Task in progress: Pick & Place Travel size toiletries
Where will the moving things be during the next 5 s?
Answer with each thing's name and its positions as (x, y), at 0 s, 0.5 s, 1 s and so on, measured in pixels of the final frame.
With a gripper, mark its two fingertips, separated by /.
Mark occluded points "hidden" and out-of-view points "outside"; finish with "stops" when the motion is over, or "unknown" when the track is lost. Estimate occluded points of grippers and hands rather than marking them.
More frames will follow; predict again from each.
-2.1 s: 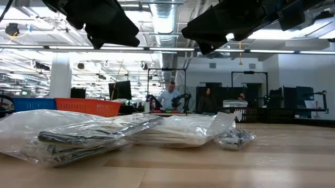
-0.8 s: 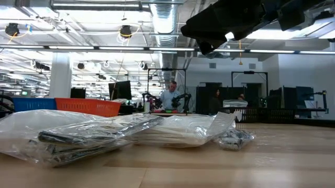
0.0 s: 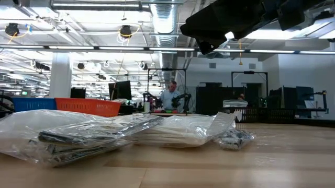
white Vanity Pack bag: (46, 134) (46, 134) (46, 134) (46, 134) (46, 134) (46, 134) (46, 134) (63, 93) (86, 37) (106, 15) (114, 28)
black comb in clear wrapper: (99, 130) (99, 130) (99, 130) (99, 130) (99, 130) (99, 130) (99, 130) (115, 139) (137, 150) (147, 156) (147, 156)
robot's left gripper: outside outside outside outside outside outside outside outside (37, 45)/(36, 45) outside outside
robot's right gripper: (187, 25)/(183, 30) (186, 23)/(182, 29) (190, 33)/(186, 38) (190, 33)/(186, 38) (191, 33)/(186, 38) (191, 33)/(186, 38) (191, 34)/(186, 39) (191, 34)/(186, 39) (191, 34)/(186, 39) (200, 26)/(194, 32) (192, 5)/(187, 12)

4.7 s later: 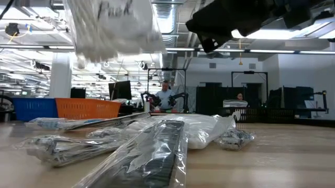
white Vanity Pack bag: (114, 19) (114, 37) (127, 40) (144, 57) (162, 53) (165, 52) (170, 53) (208, 48) (216, 65) (223, 81) (231, 98)
robot's left gripper: outside outside (122, 4)/(122, 4) (134, 28)/(134, 28) (156, 21)/(156, 21) (159, 21)/(159, 21) (163, 18)/(163, 14) outside outside outside outside
robot's right gripper: (194, 19)/(188, 26) outside/(192, 4) outside/(174, 1) outside/(160, 13) (166, 9)/(163, 29) (165, 16)/(164, 26) (169, 30)/(169, 30) (209, 31)/(209, 31) (238, 59)/(238, 59) (242, 80)/(242, 80) (231, 86)/(231, 86)

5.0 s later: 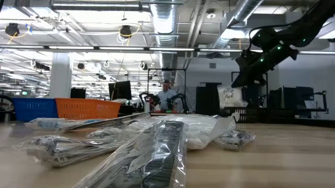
white Vanity Pack bag: (231, 98) (233, 101) (235, 105) (237, 106) stops
robot's right gripper: (231, 86)/(231, 86) (235, 84)/(235, 84) (238, 100)/(238, 100) (230, 93)/(233, 94) (240, 88)/(240, 88) (245, 108)/(245, 108) (245, 110)/(245, 110) (250, 118)/(250, 118) (239, 111)/(239, 111) (243, 112)/(243, 112) (236, 102)/(236, 102)

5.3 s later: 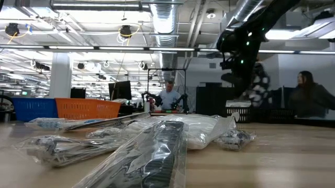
robot's right gripper: (236, 97)/(236, 97) (216, 93)/(216, 93) (210, 108)/(210, 108) (223, 109)/(223, 109) (204, 72)/(204, 72) (204, 16)/(204, 16) outside outside outside outside (215, 22)/(213, 24)

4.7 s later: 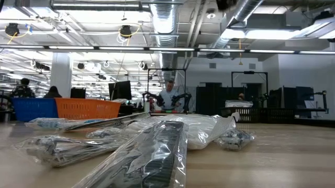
robot's left gripper: outside outside (171, 60)/(171, 60) (140, 38)/(140, 38) (167, 80)/(167, 80) (180, 113)/(181, 113) (173, 91)/(173, 91) (173, 103)/(173, 103) (180, 98)/(181, 98) (179, 110)/(179, 110) (189, 115)/(189, 115)
robot's right gripper: outside (210, 46)/(208, 49) (199, 90)/(201, 91) (200, 91)/(201, 91) (200, 92)/(202, 93) (203, 95)/(205, 95) (205, 96)/(207, 96) (204, 94)/(205, 94) (201, 91)/(202, 92) (199, 90)/(201, 91) (198, 89)/(200, 90)

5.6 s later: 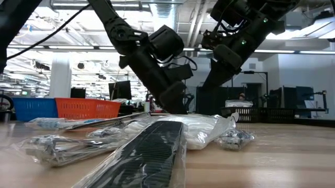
robot's left gripper: (189, 124)/(189, 124) (186, 114)/(186, 114) (181, 118)/(181, 118) (178, 121)/(178, 121) (177, 122)/(177, 122) (178, 122)/(178, 122) (178, 129)/(178, 129) (174, 133)/(174, 133) (177, 131)/(177, 131) (178, 130)/(178, 130) (181, 127)/(181, 127)
robot's right gripper: (202, 92)/(203, 92) (202, 92)/(203, 92) (204, 92)/(203, 92) (203, 108)/(203, 107) (196, 105)/(196, 104) (197, 106)/(196, 104) (200, 110)/(198, 107) (200, 109)/(199, 107) (197, 111)/(196, 107) (192, 126)/(189, 115) (191, 122)/(190, 111)

